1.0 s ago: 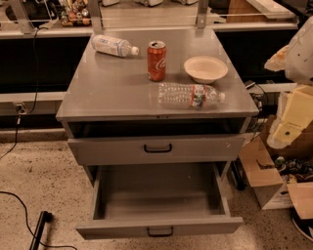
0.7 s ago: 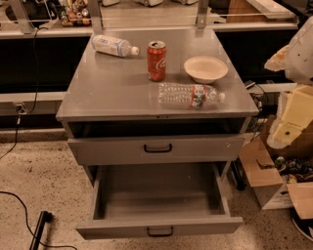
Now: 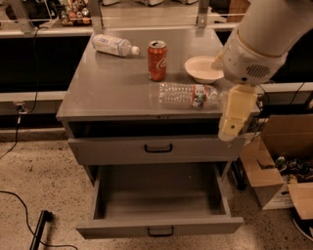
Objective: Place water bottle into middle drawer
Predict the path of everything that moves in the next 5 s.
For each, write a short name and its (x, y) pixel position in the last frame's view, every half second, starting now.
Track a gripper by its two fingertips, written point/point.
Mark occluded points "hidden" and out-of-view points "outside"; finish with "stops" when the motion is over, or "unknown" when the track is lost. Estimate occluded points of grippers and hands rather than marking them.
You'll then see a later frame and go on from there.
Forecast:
clear water bottle with red-edged label: (190, 96) (190, 96) (190, 96) (190, 96) (190, 96) (190, 96) (191, 98) (198, 94) (212, 96) (210, 117) (200, 128)
robot gripper with yellow fingers: (225, 139)/(213, 66) (194, 129)/(182, 65) (181, 118)/(172, 62) (181, 114)/(171, 64) (179, 114)/(171, 71) (177, 116)/(171, 79) (177, 113)/(174, 90) (183, 106)/(181, 86) (194, 106)/(193, 86) (190, 125)/(192, 104) (182, 135)/(184, 115)

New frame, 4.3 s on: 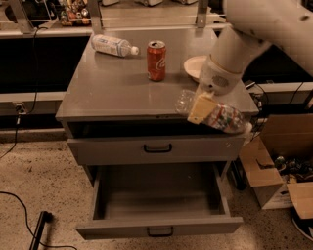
clear water bottle with red-edged label: (213, 114) (203, 125) (194, 136) (187, 143) (187, 148) (192, 156) (195, 166) (197, 177) (200, 187) (196, 193) (194, 198)
robot gripper with yellow fingers: (192, 121)/(194, 100) (185, 132)/(187, 111) (177, 142)/(179, 122) (171, 149)/(173, 130) (171, 154)/(174, 135) (177, 163)/(179, 143) (181, 173)/(183, 153) (185, 184)/(186, 164) (188, 194)/(189, 176) (185, 200)/(185, 182) (182, 204)/(183, 186)

